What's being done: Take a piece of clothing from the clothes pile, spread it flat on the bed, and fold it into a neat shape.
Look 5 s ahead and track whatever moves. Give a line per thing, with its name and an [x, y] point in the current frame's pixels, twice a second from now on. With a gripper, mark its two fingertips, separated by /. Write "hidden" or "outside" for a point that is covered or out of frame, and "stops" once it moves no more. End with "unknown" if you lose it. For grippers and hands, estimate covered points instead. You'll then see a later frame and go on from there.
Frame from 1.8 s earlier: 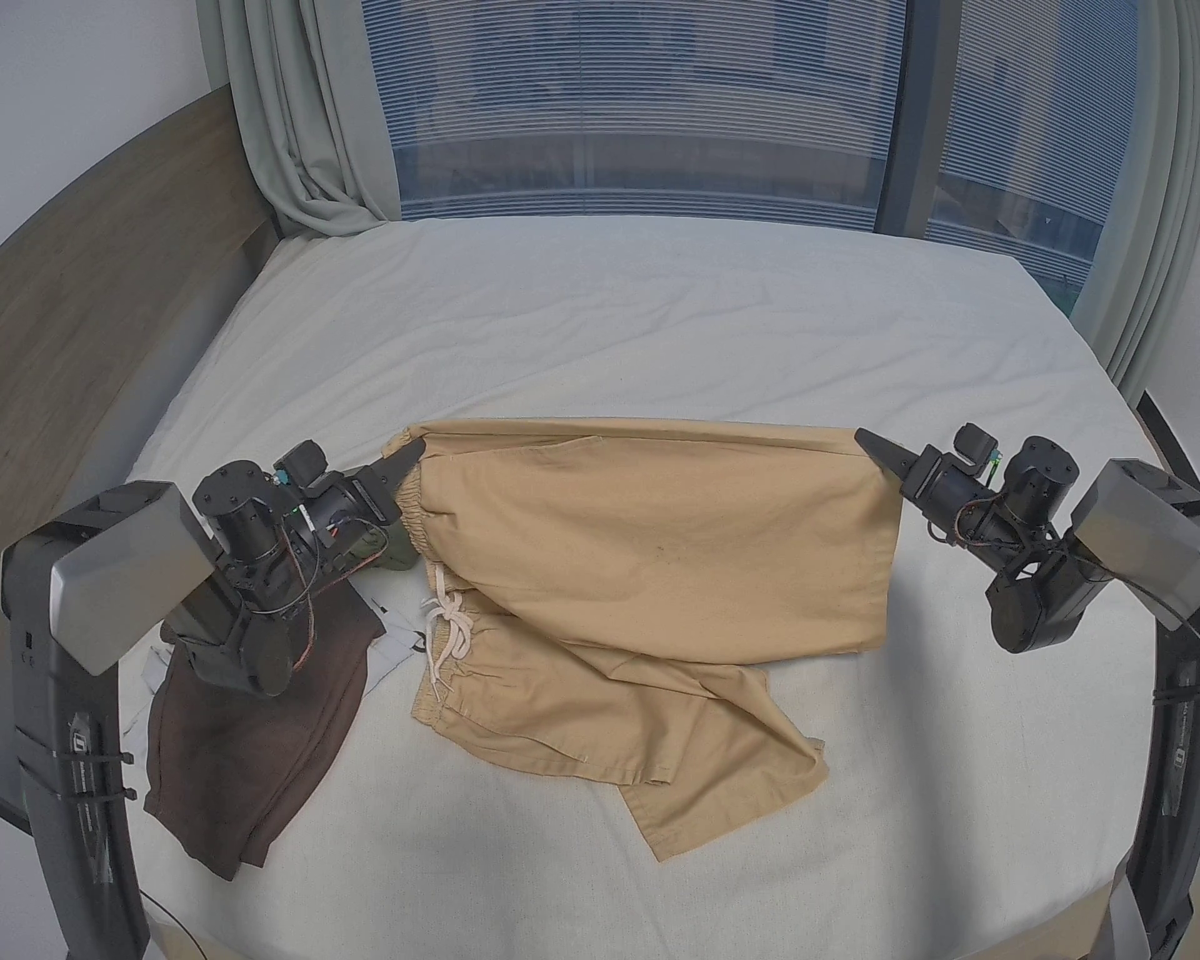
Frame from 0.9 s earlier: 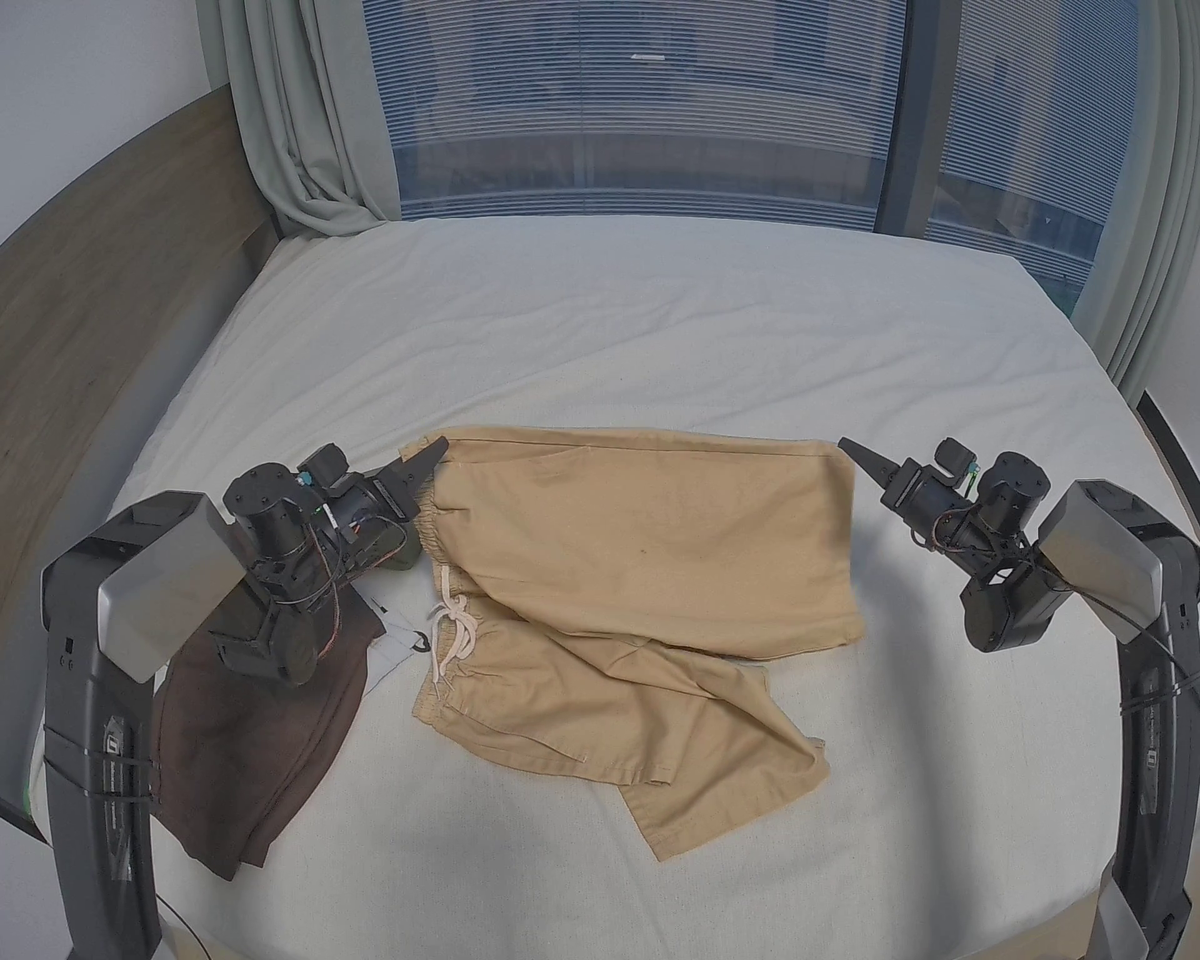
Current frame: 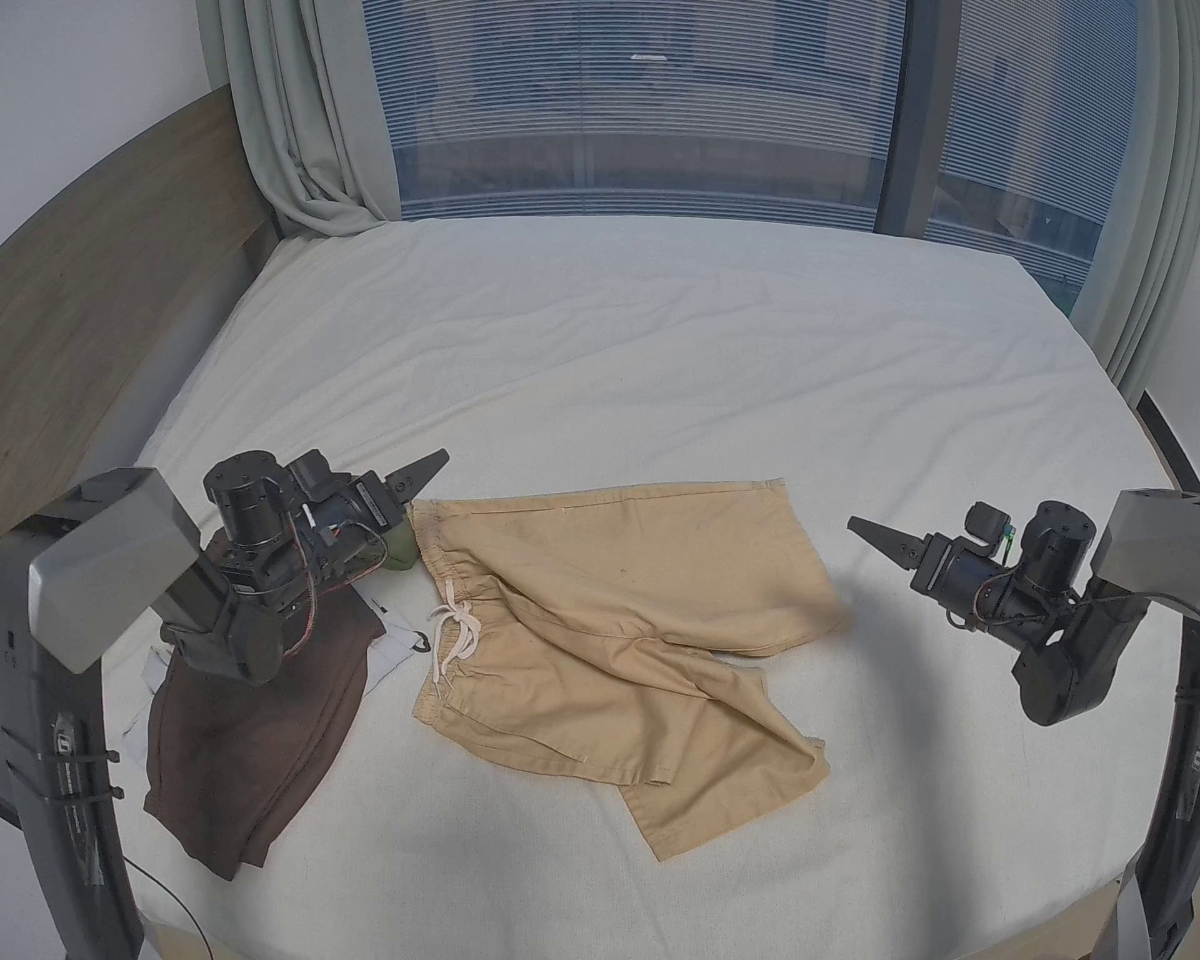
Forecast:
robot's left gripper: [393, 483]/[441, 457] [379, 544]/[428, 524] [373, 575]/[424, 559] [381, 610]/[432, 595] stops
robot's right gripper: [855, 521]/[886, 535] [867, 565]/[898, 580] [860, 612]/[892, 627] [834, 683]/[869, 696] [806, 743]/[844, 756] [768, 769]/[816, 777] [766, 717]/[811, 735] [798, 640]/[835, 671] [813, 667]/[852, 700] [808, 690]/[849, 722] [797, 700]/[842, 731]

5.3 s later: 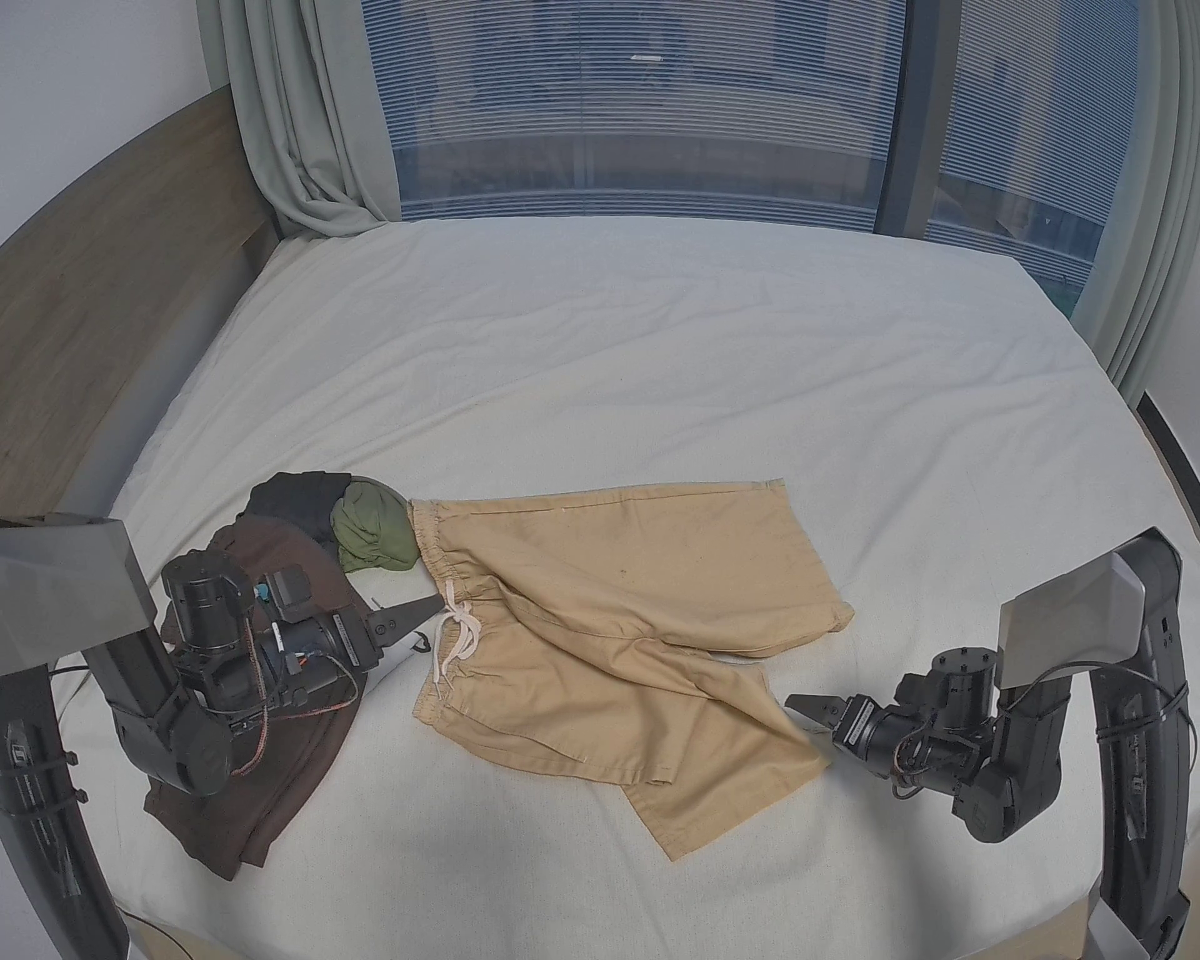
robot's left gripper: [387, 611]/[439, 600] [387, 611]/[439, 600] [387, 611]/[439, 600] [390, 610]/[442, 599] [389, 611]/[440, 599] [389, 612]/[441, 601] [388, 610]/[440, 598] [388, 617]/[440, 606] [388, 663]/[441, 650] [398, 685]/[454, 670] [409, 705]/[465, 691]
robot's right gripper: [791, 699]/[834, 734] [790, 702]/[830, 736] [813, 715]/[816, 717] [841, 655]/[843, 657] [856, 610]/[858, 612] [857, 603]/[859, 605] [839, 582]/[871, 609] [804, 649]/[855, 672] [773, 706]/[829, 719] stops

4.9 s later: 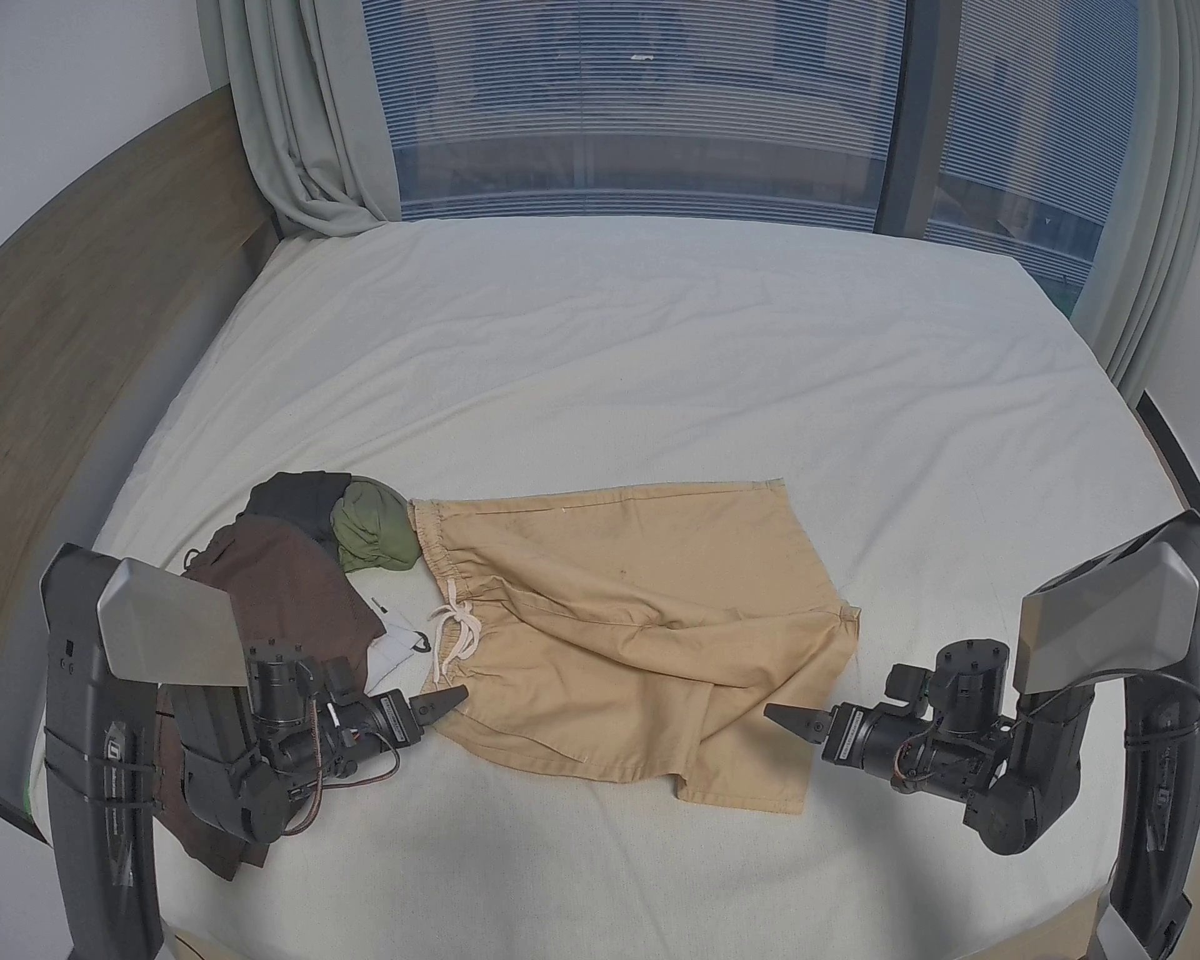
tan drawstring shorts: [643, 639] [643, 639] [643, 639] [643, 639] [643, 639] [643, 639] [643, 639] [641, 651] [637, 672] [634, 678] [629, 685]
robot's left gripper: [408, 704]/[464, 689] [420, 706]/[476, 690] [443, 697]/[447, 695] [445, 694]/[449, 692] [446, 693]/[450, 691] [446, 692]/[450, 691] [446, 690]/[451, 689] [440, 715]/[445, 714] [416, 784]/[421, 784] [407, 793]/[412, 792] [392, 804]/[397, 804]
robot's right gripper: [771, 704]/[826, 718] [771, 705]/[826, 718] [768, 715]/[825, 728] [754, 761]/[814, 767] [751, 786]/[811, 792] [749, 787]/[787, 794] [779, 788]/[782, 789] [816, 802]/[819, 803] [837, 829]/[841, 829] [845, 827]/[848, 827] [848, 834]/[851, 834]

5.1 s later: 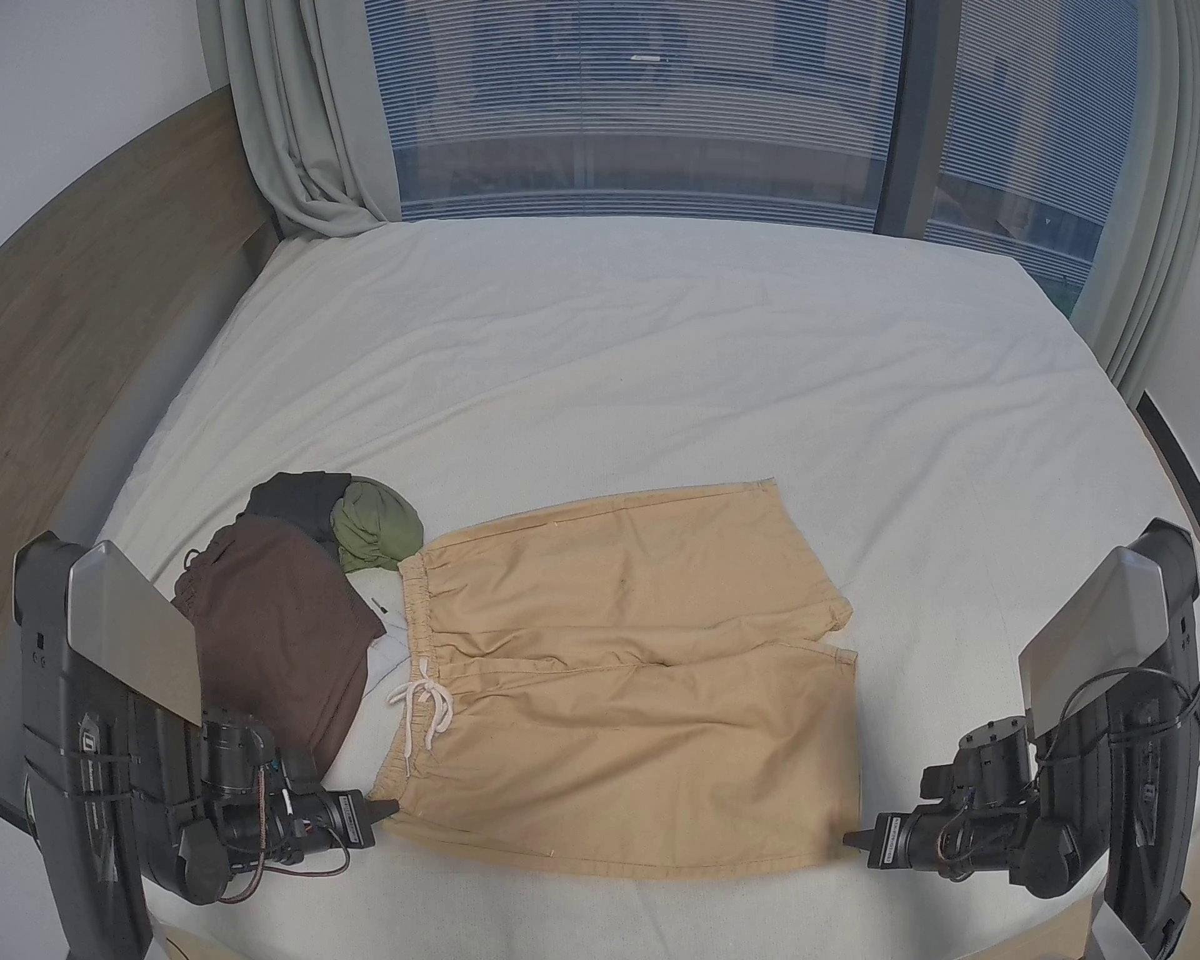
tan drawstring shorts: [628, 686] [628, 684] [629, 678] [631, 654] [634, 631] [636, 613] [636, 604] [635, 596] [632, 591] stops
robot's left gripper: [388, 805]/[393, 805] [390, 808]/[395, 808] [400, 754]/[405, 753] [405, 710]/[409, 708] [398, 655]/[402, 653] [396, 620]/[400, 617] [396, 599]/[400, 595] [399, 591]/[403, 587] [396, 579]/[399, 575] stops
robot's right gripper: [848, 834]/[851, 834] [850, 830]/[854, 830] [851, 796]/[854, 796] [863, 729]/[865, 729] [873, 671]/[875, 672] [881, 619]/[883, 621] [881, 571]/[883, 573] [880, 530]/[882, 532] [868, 493]/[871, 495] [876, 475]/[879, 477] [892, 495]/[894, 497]

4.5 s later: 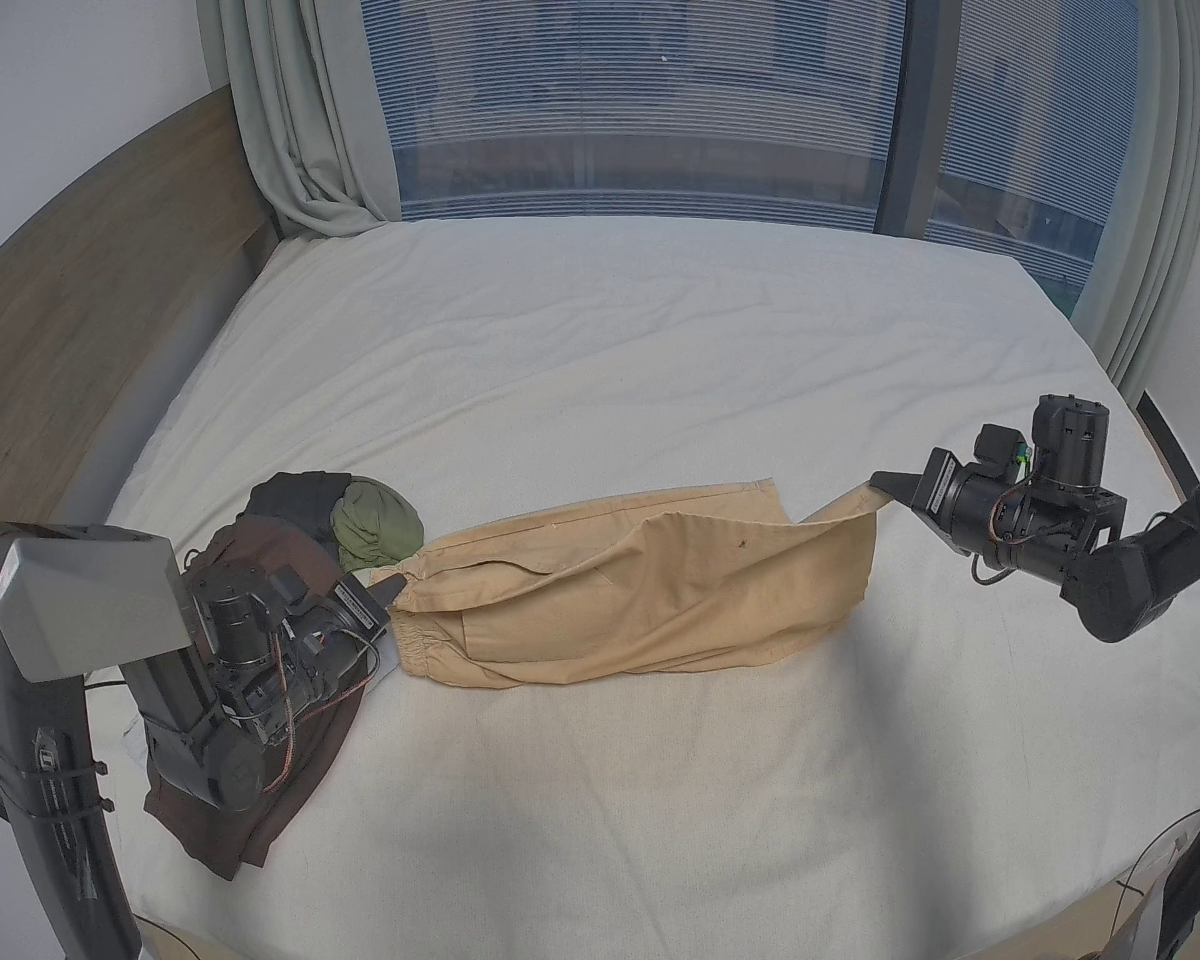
robot's left gripper: [398, 581]/[401, 577] [394, 577]/[398, 573] [392, 564]/[395, 560] [392, 554]/[396, 550] [400, 548]/[403, 544] [400, 547]/[403, 543] [384, 566]/[424, 518] [381, 560]/[422, 511] [385, 554]/[426, 504] [387, 570]/[429, 522] [385, 566]/[426, 517]
robot's right gripper: [876, 475]/[879, 477] [892, 495]/[894, 497] [875, 473]/[877, 475] [842, 456]/[844, 458] [818, 448]/[820, 450] [801, 452]/[804, 454] [795, 455]/[797, 457] [776, 441]/[824, 486] [787, 522]/[839, 564] [788, 572]/[840, 611] [777, 573]/[830, 610]

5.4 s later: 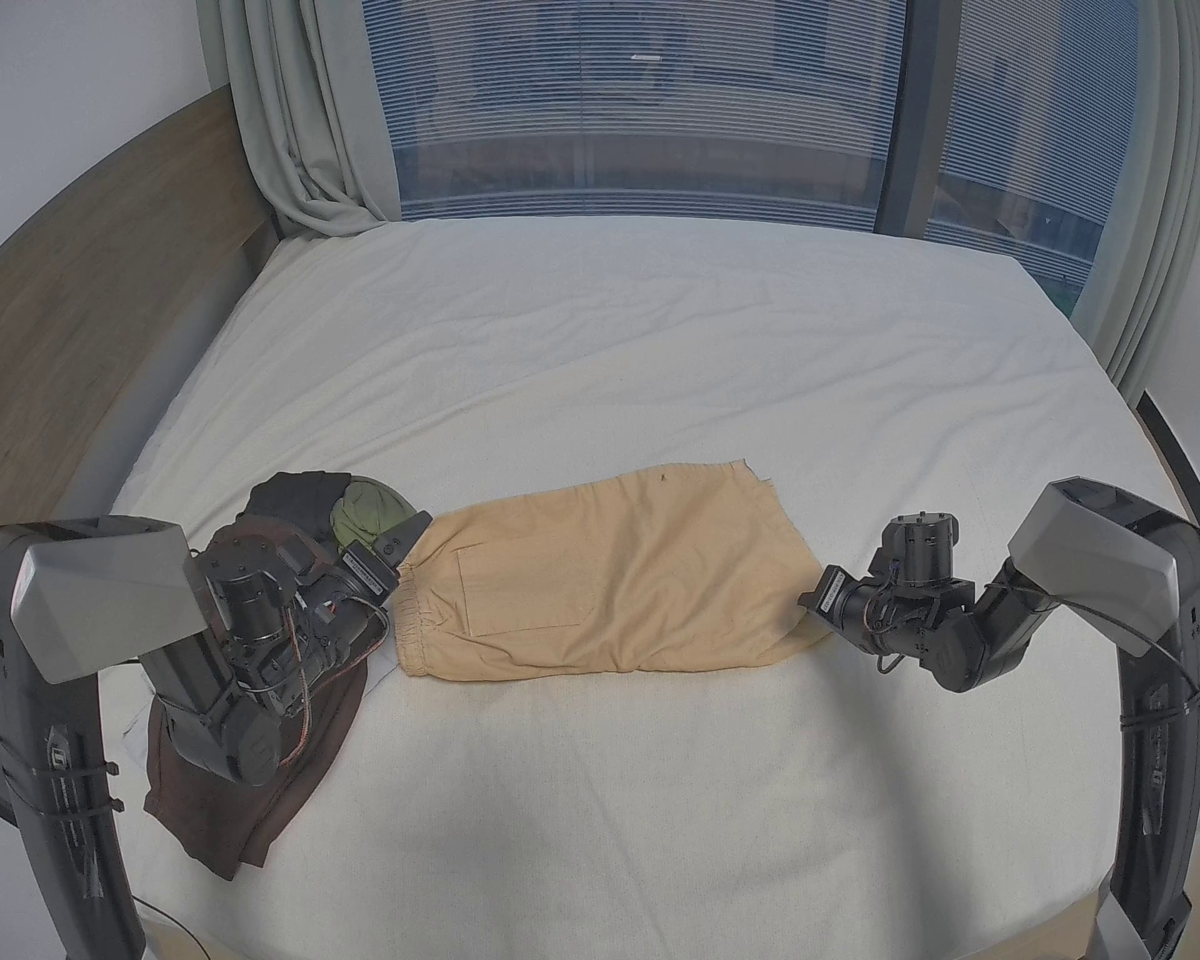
tan drawstring shorts: [621, 578] [624, 578] [624, 581] [624, 581] [624, 581] [624, 581] [624, 581] [624, 581] [628, 586] [642, 611] [667, 659]
robot's left gripper: [385, 566]/[426, 517] [385, 567]/[427, 519] [385, 567]/[427, 519] [385, 566]/[427, 518] [385, 566]/[426, 517] [384, 565]/[425, 517] [384, 564]/[425, 515] [384, 566]/[426, 518] [389, 587]/[431, 542] [392, 605]/[438, 566] [397, 606]/[444, 567]
robot's right gripper: [803, 595]/[806, 597] [820, 603]/[823, 605] [822, 611]/[832, 618] [785, 627]/[844, 659] [727, 628]/[787, 664] [692, 617]/[746, 659] [675, 607]/[724, 650] [693, 613]/[718, 637] [712, 625]/[714, 627] [740, 660]/[743, 662] [779, 723]/[782, 725]

